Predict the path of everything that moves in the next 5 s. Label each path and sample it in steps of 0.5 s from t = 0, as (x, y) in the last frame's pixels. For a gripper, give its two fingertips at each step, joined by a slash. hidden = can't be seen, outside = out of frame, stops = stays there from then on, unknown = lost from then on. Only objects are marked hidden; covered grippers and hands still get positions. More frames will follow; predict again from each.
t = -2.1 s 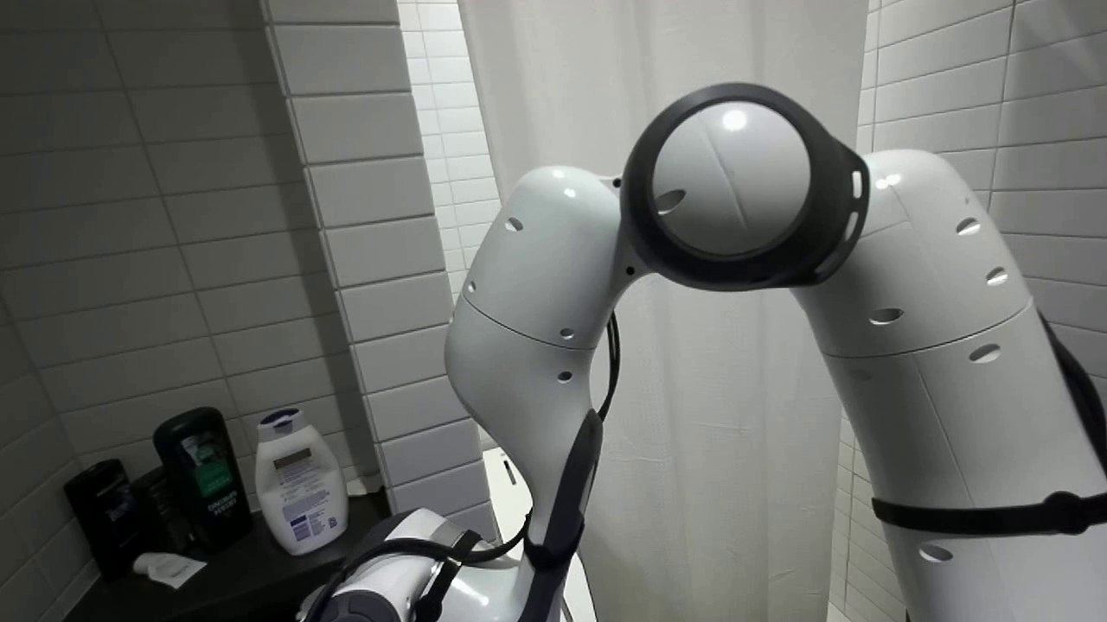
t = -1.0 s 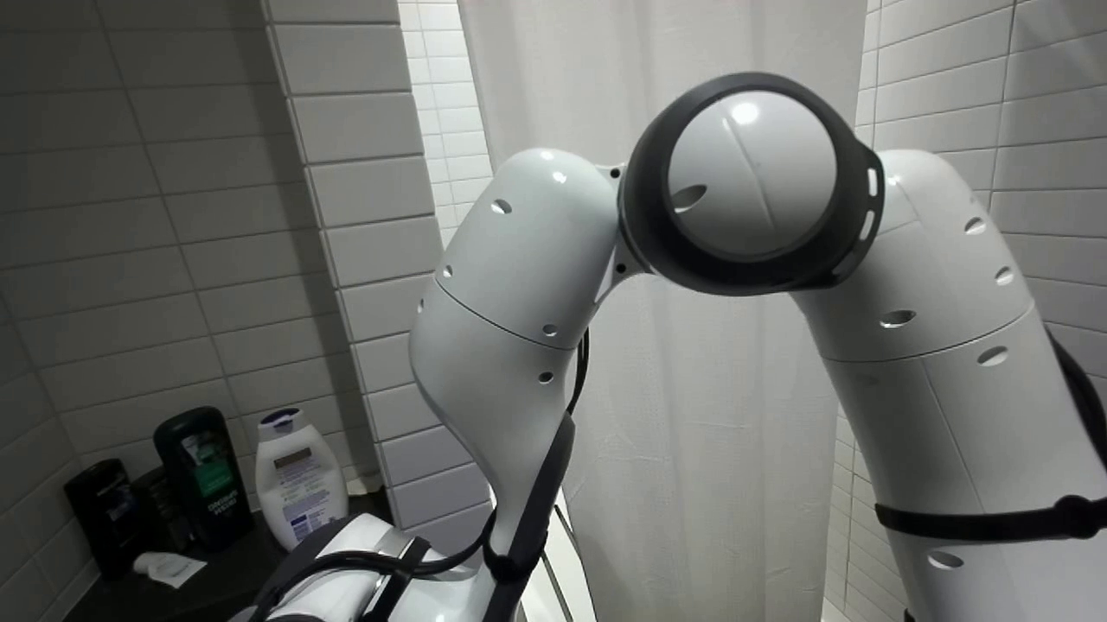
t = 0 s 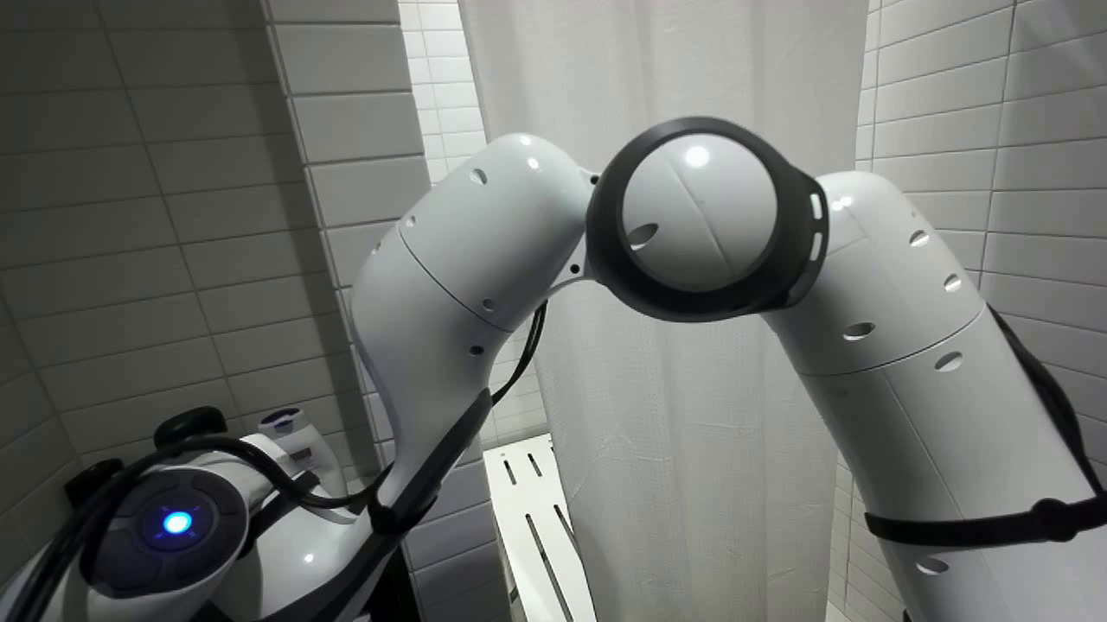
gripper: outside outside outside outside outside outside outside outside outside outside/(3, 403) (125, 301)/(148, 291)

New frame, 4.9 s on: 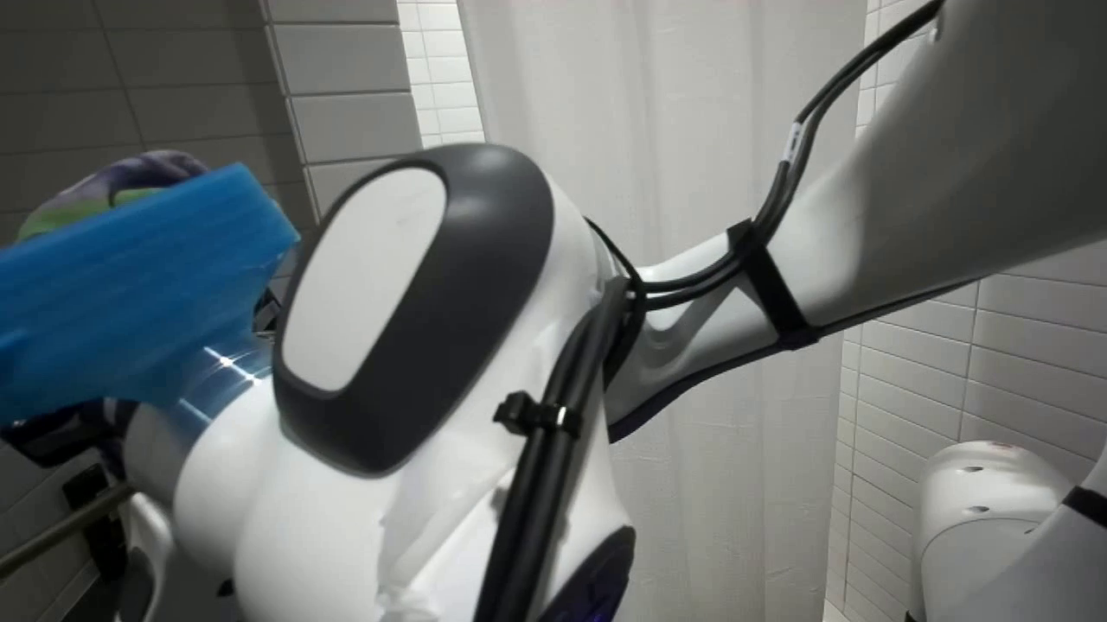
purple and green patterned towel: (182, 371) (282, 354) (382, 336) (469, 322) (372, 360) (411, 414) (553, 466) hidden hidden hidden hidden
gripper: (94, 327)/(118, 316) (191, 229)/(214, 222) (277, 140)/(299, 138) (397, 100)/(418, 98) (299, 209)/(321, 201) outside (300, 4)/outside (259, 387)/(360, 315) (220, 474)/(316, 403) (202, 553)/(305, 482) (253, 614)/(358, 556)

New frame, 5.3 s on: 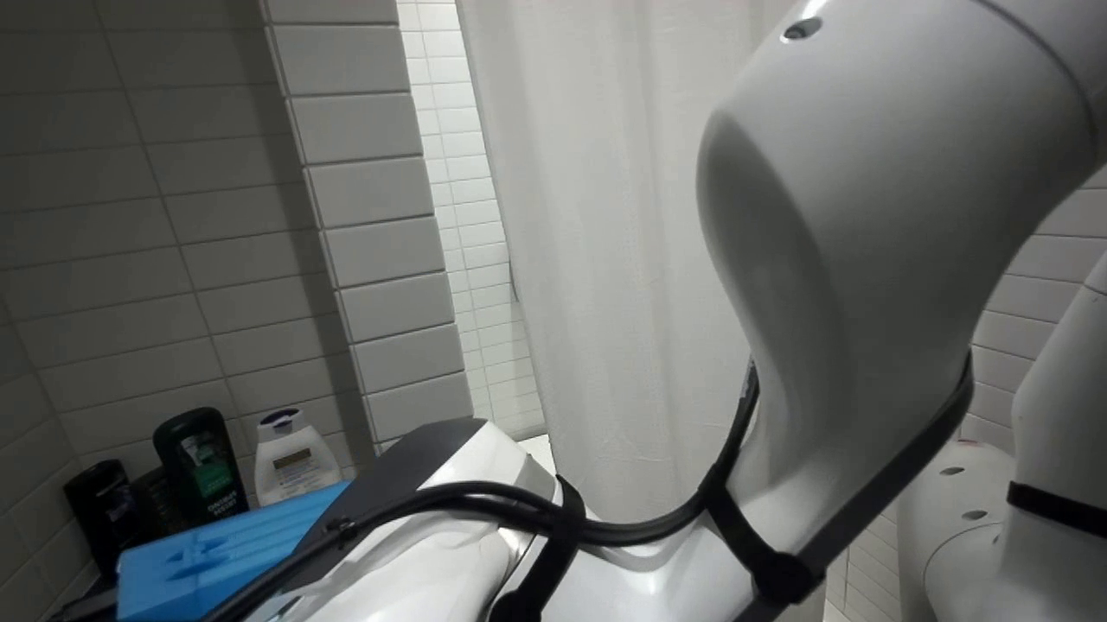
gripper: outside/(367, 611) outside outside outside outside (207, 582)/outside (299, 499)/outside (388, 399)/(358, 500) (467, 346)/(438, 441) (466, 376)/(447, 495) (356, 373)/(289, 498)

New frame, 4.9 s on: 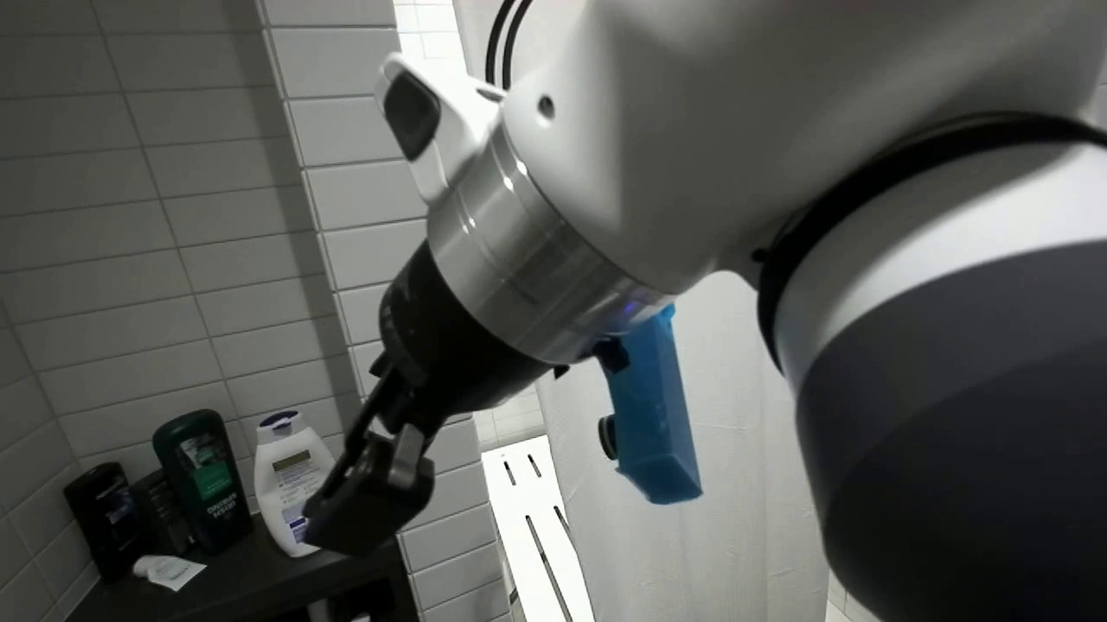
gripper: (382, 381)/(328, 508) (337, 304)/(239, 396) (400, 248)/(301, 312) (520, 313)/(440, 364) (567, 422)/(489, 443) (585, 535)/(503, 554) (608, 603)/outside (595, 597)/outside (606, 597)/outside (636, 603)/outside outside

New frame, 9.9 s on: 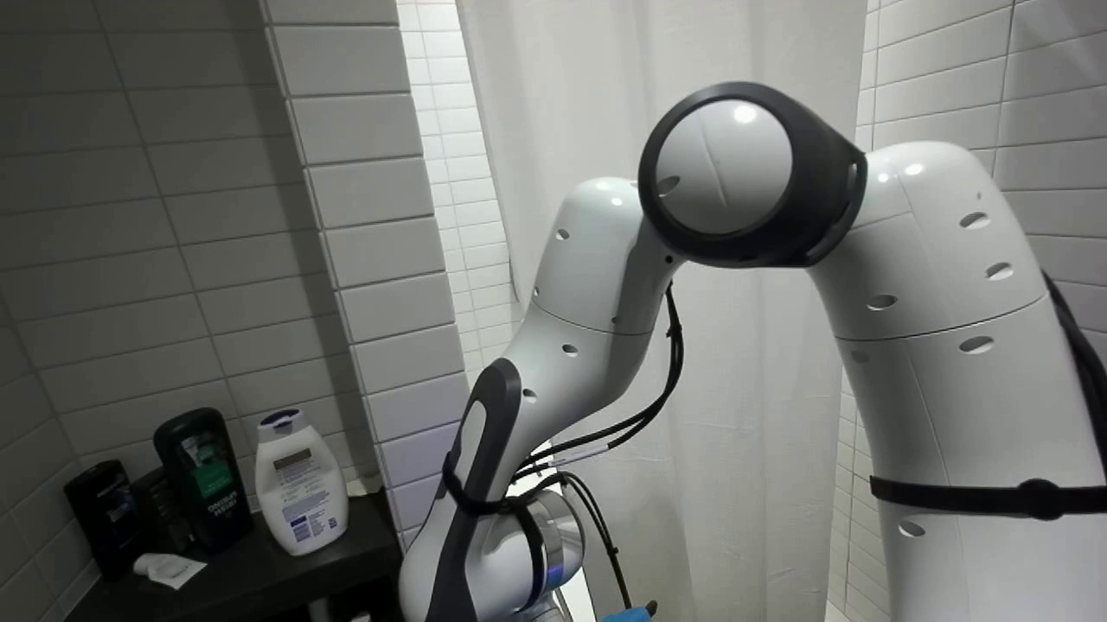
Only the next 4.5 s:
purple and green patterned towel: hidden hidden hidden hidden hidden (582, 551) (565, 456) (556, 428) (548, 401) hidden
gripper: outside outside outside outside outside (563, 494)/(543, 499) (513, 319)/(495, 314) (491, 255)/(474, 247) (486, 222)/(470, 211) (483, 206)/(467, 193)

